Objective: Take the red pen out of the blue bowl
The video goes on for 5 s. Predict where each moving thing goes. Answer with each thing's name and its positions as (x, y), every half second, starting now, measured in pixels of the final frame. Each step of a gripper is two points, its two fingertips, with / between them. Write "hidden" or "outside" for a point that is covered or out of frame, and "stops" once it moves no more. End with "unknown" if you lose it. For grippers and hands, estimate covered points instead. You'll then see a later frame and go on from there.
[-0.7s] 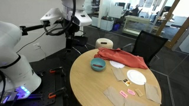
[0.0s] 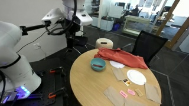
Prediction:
gripper: (71, 51)/(72, 42) (81, 53)/(82, 45) (89, 58)/(89, 51) (94, 59)/(94, 52) (95, 59)/(94, 52) (96, 57)/(95, 51) (99, 60)/(98, 54) (99, 62)/(97, 57) (99, 64)/(98, 59) (99, 65)/(97, 60) (98, 68)/(97, 63)

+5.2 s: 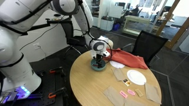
red pen: (97, 66) (98, 66) (99, 67) (100, 60) (99, 58) (97, 60) (95, 63) (95, 69) (95, 75) (94, 78) (95, 80)
gripper: (99, 68)/(97, 64) (99, 70)/(98, 66) (100, 68)/(100, 67) (101, 63)/(101, 62) (103, 55)/(103, 55) (103, 55)/(103, 55) (98, 64)/(98, 63) (95, 73)/(96, 72) (96, 78)/(96, 77) (96, 81)/(96, 80) (98, 82)/(99, 78)

